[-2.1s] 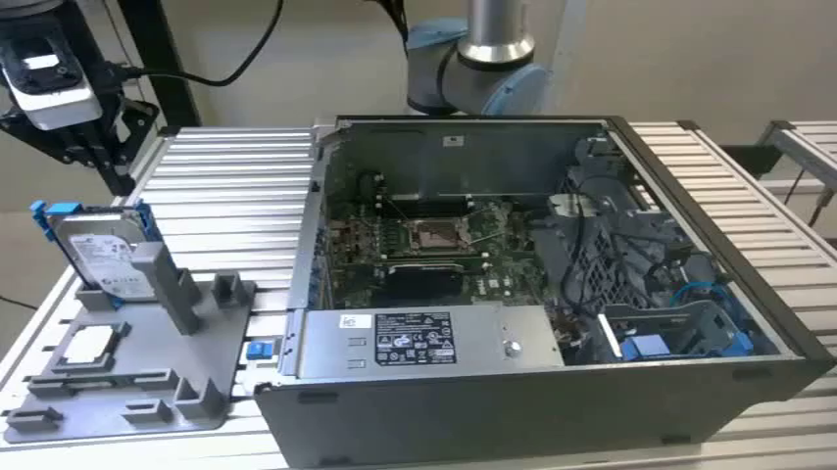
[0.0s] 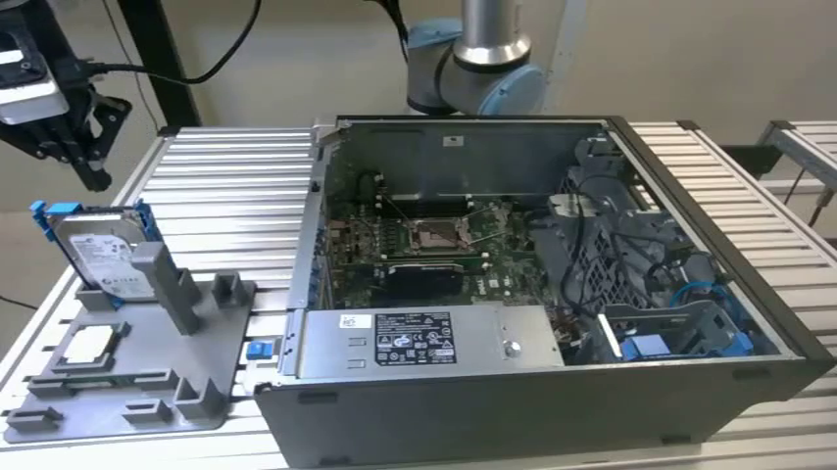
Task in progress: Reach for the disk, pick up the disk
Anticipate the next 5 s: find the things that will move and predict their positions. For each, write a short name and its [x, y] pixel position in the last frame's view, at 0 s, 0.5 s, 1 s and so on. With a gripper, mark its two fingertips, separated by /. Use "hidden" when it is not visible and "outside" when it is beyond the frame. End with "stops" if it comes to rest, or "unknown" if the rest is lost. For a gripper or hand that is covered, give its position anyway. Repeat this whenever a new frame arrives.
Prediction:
gripper: [101, 192]/[101, 192] [79, 193]/[79, 193] [57, 195]/[57, 195] [46, 196]/[46, 196] stops

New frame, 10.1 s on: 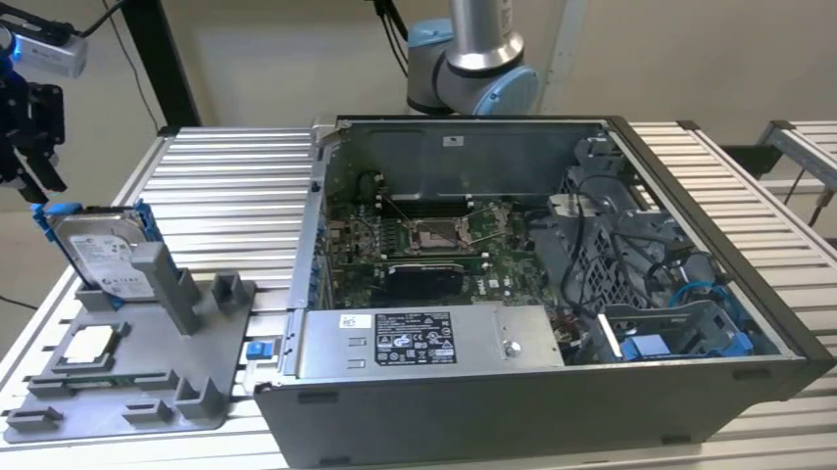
gripper: [74, 168]/[8, 218] [74, 168]/[8, 218] [74, 168]/[8, 218] [74, 168]/[8, 218] [77, 172]/[12, 222] [80, 177]/[17, 228] [84, 182]/[22, 233] [86, 185]/[25, 236] [86, 186]/[26, 236] [88, 188]/[27, 238] [91, 192]/[32, 243]

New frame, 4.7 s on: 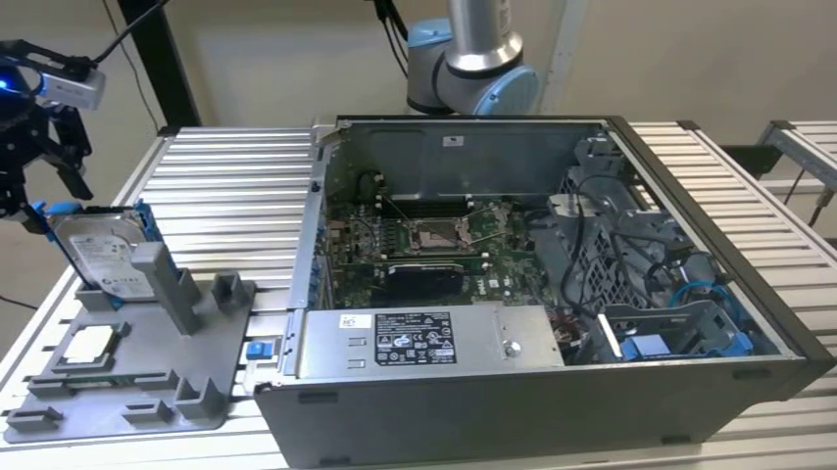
gripper: [89, 189]/[29, 240] [92, 195]/[34, 245] [92, 198]/[39, 250] [91, 199]/[43, 251] [92, 202]/[48, 254] [94, 205]/[53, 256] [95, 208]/[58, 260] [97, 212]/[62, 263] [98, 214]/[65, 265] [99, 216]/[66, 267] [103, 217]/[71, 269]

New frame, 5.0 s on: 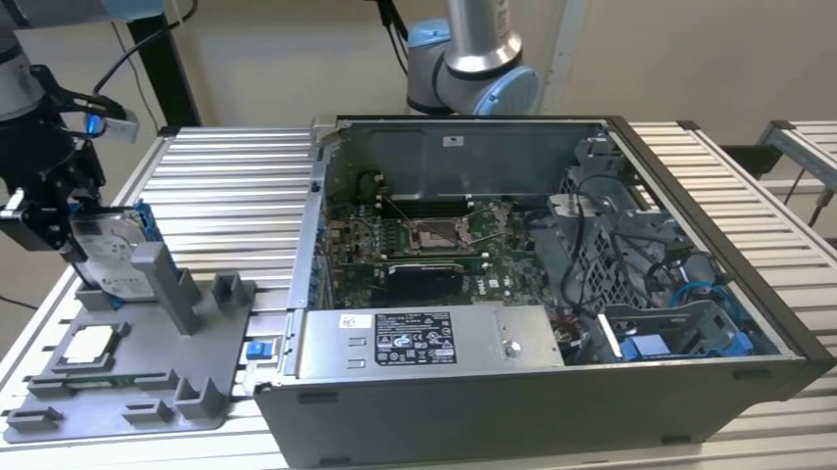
gripper: [103, 217]/[71, 269] [105, 221]/[77, 272] [103, 222]/[80, 273] [103, 223]/[82, 274] stops

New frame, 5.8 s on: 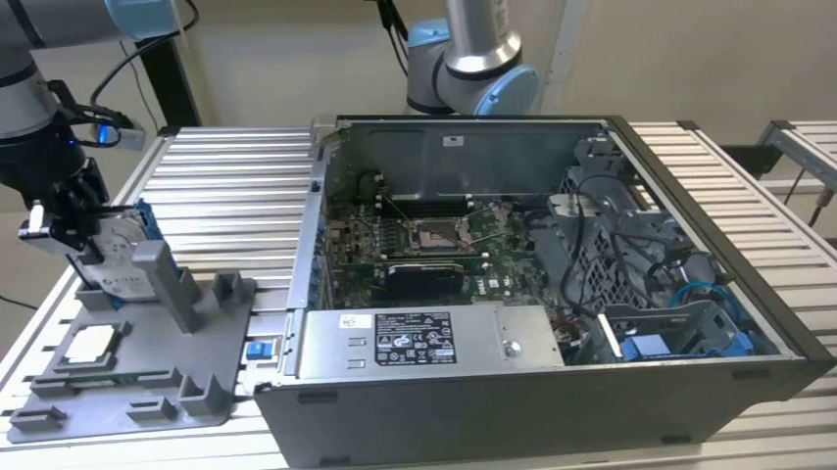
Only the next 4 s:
gripper: [107, 228]/[86, 279] [107, 228]/[86, 279] [103, 222]/[82, 273] [97, 214]/[75, 265] [89, 242]/[89, 242] [92, 244]/[92, 244] [94, 245]/[94, 245] [99, 214]/[77, 265] [102, 219]/[81, 269]

